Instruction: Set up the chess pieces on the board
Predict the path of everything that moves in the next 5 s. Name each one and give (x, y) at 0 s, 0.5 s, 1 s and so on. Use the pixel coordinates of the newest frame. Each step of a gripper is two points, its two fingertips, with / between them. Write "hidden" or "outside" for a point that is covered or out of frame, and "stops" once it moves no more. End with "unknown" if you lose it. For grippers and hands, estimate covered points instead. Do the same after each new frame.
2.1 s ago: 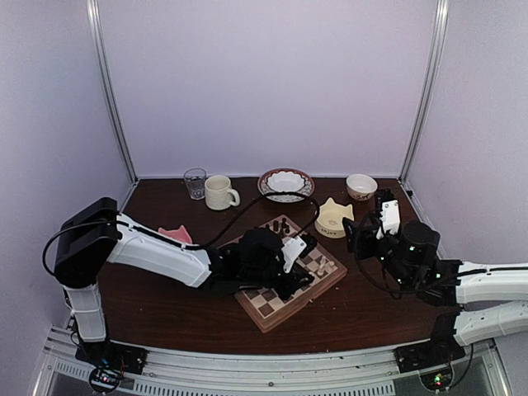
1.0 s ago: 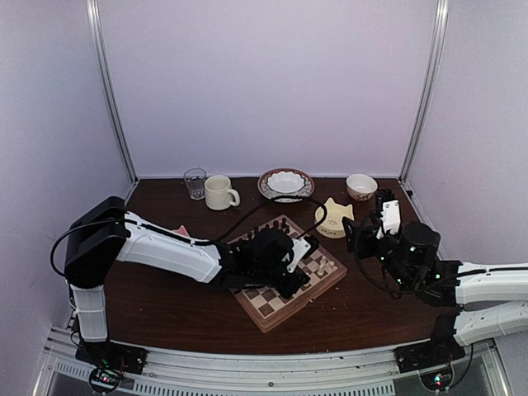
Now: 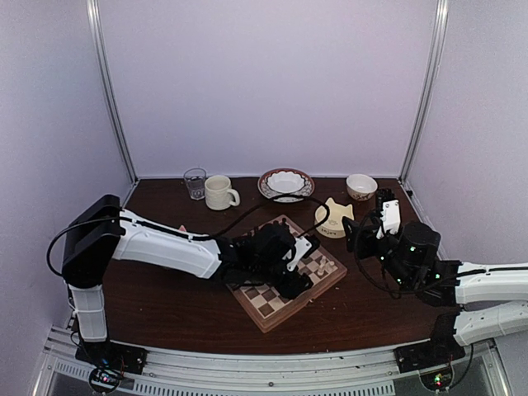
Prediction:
white pawn: hidden hidden (169, 254) hidden hidden hidden hidden (169, 249) (170, 241) (172, 237) (172, 248)
robot's left gripper: (297, 271)/(311, 285) (237, 235)/(255, 246) (170, 240)/(181, 240) (169, 249)/(176, 250) (168, 248)/(174, 249) (172, 251)/(176, 252) (169, 250)/(172, 251) (161, 242)/(164, 242) (164, 240)/(167, 240) (164, 244)/(167, 244) (165, 254)/(168, 254)
robot's right gripper: (344, 219)/(370, 214) (340, 220)/(372, 214) (340, 221)/(371, 215) (340, 222)/(371, 216) (340, 222)/(371, 216) (340, 222)/(371, 216) (340, 222)/(371, 216) (337, 224)/(368, 217) (314, 239)/(339, 223) (297, 254)/(315, 233) (297, 256)/(314, 234)

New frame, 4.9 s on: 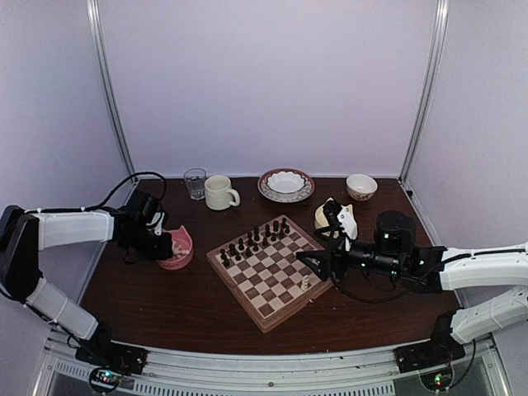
white pawn: (174, 247) (167, 251) (162, 248) (171, 253) (207, 277) (238, 302) hidden hidden hidden hidden hidden
robot's left gripper: (169, 255)/(171, 255) (155, 252)/(158, 252) (146, 252)/(149, 253) (159, 254)/(161, 253) (206, 289)/(208, 289) (243, 308)/(245, 309) (254, 310)/(256, 311) (253, 311)/(255, 312) (256, 313)/(257, 314) (258, 312)/(260, 313) (256, 307)/(261, 309)
robot's right gripper: (296, 256)/(314, 234) (297, 256)/(314, 234) (297, 255)/(314, 233) (295, 260)/(311, 236) (267, 319)/(275, 273) (264, 331)/(263, 295) (257, 323)/(256, 304) (257, 320)/(256, 302) (261, 314)/(260, 296) (259, 313)/(258, 301) (260, 310)/(260, 304)

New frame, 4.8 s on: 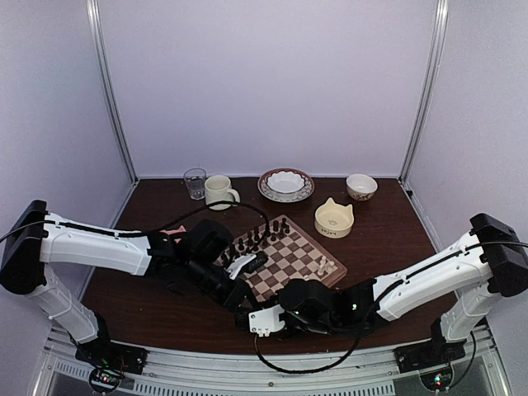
robot's left gripper: (258, 311)/(260, 312) (246, 292)/(256, 299) (246, 280)/(253, 290) (252, 270)/(255, 277) (257, 267)/(260, 273) (261, 267)/(263, 272) (261, 267)/(263, 270) (249, 274)/(251, 276) (270, 289)/(272, 292) (269, 296)/(271, 298) (266, 296)/(268, 299)
robot's right gripper: (260, 311)/(260, 305) (261, 303)/(262, 297) (260, 284)/(262, 278) (259, 279)/(261, 274) (258, 280)/(260, 274) (259, 279)/(261, 273) (258, 281)/(262, 271) (266, 288)/(279, 255) (299, 237)/(324, 219) (325, 226)/(357, 217) (331, 219)/(363, 215)

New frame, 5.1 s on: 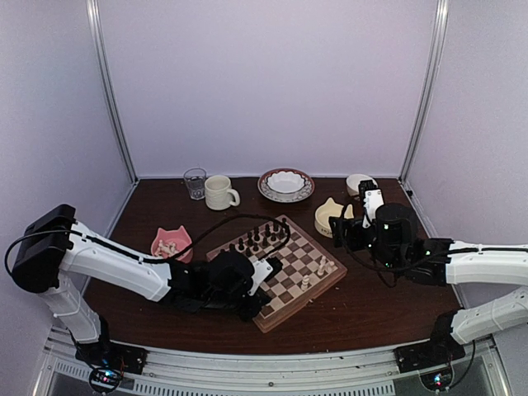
white pawn: hidden hidden (285, 278) (297, 275) (307, 272) hidden hidden hidden hidden hidden hidden
robot's left gripper: (267, 297)/(269, 300) (273, 282)/(276, 284) (287, 260)/(289, 262) (301, 262)/(303, 264) (308, 265)/(310, 267) (313, 263)/(315, 265) (314, 263)/(316, 265) (314, 261)/(316, 263) (313, 261)/(315, 263) stops
robot's right gripper: (330, 219)/(363, 215) (330, 219)/(363, 215) (330, 219)/(363, 214) (330, 219)/(363, 214) (334, 218)/(367, 213) (344, 213)/(376, 211) stops

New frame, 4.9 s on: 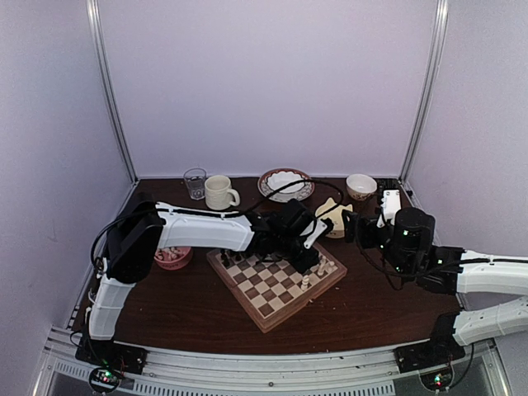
white chess piece: (172, 252) (172, 252) (172, 252) (172, 252) (173, 252) (173, 254) (174, 255) (173, 251) (183, 249) (198, 248) (216, 253)
white chess piece: (168, 249) (168, 249) (168, 249) (168, 249) (169, 250) (173, 251) (176, 252) (172, 247) (179, 246) (190, 247) (204, 252)
white pawn: (161, 248) (161, 248) (161, 248) (161, 248) (161, 248) hidden hidden (159, 253) (171, 258) (186, 265) (202, 274)
robot's left gripper: (312, 259)/(317, 263) (306, 240)/(313, 247) (225, 230)/(234, 235) (148, 237)/(167, 235) (154, 247)/(168, 242) (161, 252)/(174, 246) (167, 253)/(174, 248) (163, 238)/(168, 235) (169, 238)/(174, 237) (188, 245)/(191, 245) (212, 265)/(213, 266)
robot's right gripper: (344, 212)/(376, 210) (343, 213)/(375, 211) (341, 215)/(373, 212) (341, 215)/(373, 212) (341, 215)/(373, 212) (341, 215)/(373, 212) (340, 215)/(372, 213) (340, 216)/(372, 213) (334, 221)/(365, 215) (306, 246)/(327, 227) (287, 270)/(296, 243)

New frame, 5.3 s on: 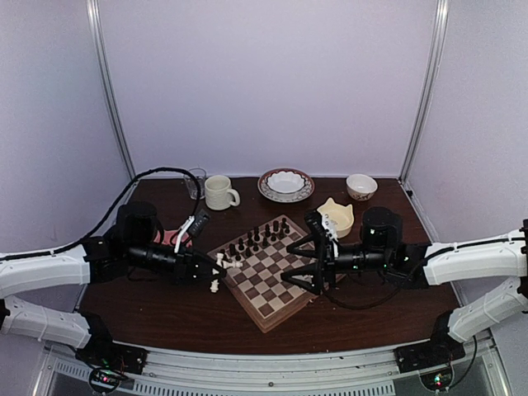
white chess piece: (233, 265) (250, 263) (262, 262) (262, 262) (262, 262) (263, 261) (279, 250) hidden hidden hidden hidden
white chess piece: (219, 262) (235, 259) (249, 258) (249, 258) (249, 258) (244, 254) (205, 246) (194, 249) (194, 251) stops
white pawn: (214, 285) (230, 283) (242, 282) (243, 282) (243, 282) (239, 278) (203, 270) (193, 272) (192, 274) stops
robot's left gripper: (224, 271)/(225, 273) (243, 269)/(243, 271) (255, 268)/(255, 271) (255, 268)/(255, 271) (255, 268)/(256, 271) (251, 263)/(252, 266) (205, 249)/(208, 252) (197, 255)/(200, 258) (198, 257)/(201, 260) (199, 259)/(202, 262) (201, 261)/(204, 264)
robot's right gripper: (281, 277)/(286, 251) (274, 276)/(277, 255) (271, 267)/(273, 254) (268, 268)/(269, 259) (267, 267)/(267, 264) (269, 267)/(269, 264) (283, 243)/(284, 240) (313, 274)/(315, 271) (328, 278)/(329, 274) (320, 272)/(322, 269) (319, 274)/(321, 272)

